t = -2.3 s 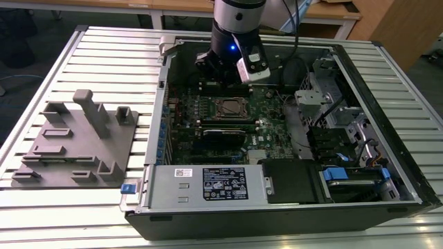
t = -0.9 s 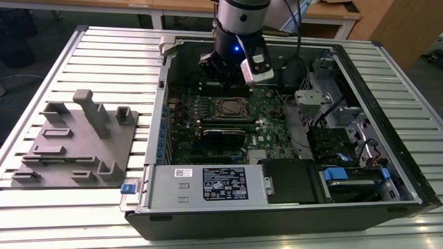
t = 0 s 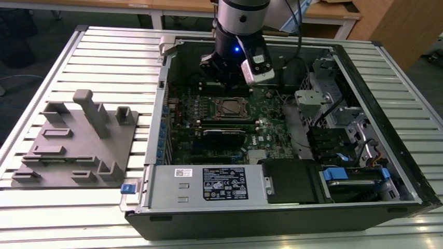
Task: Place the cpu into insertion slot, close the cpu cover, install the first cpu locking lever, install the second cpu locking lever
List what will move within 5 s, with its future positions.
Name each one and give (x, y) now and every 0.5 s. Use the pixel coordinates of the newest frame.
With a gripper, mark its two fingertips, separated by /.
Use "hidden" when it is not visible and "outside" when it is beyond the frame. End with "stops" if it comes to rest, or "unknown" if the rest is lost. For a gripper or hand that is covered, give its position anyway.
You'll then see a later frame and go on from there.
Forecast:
gripper: (227, 95)/(227, 95) (227, 95)/(227, 95) (227, 97)/(227, 97) (227, 99)/(226, 99) (226, 101)/(226, 101) (226, 102)/(226, 102) (226, 103)/(226, 103) stops

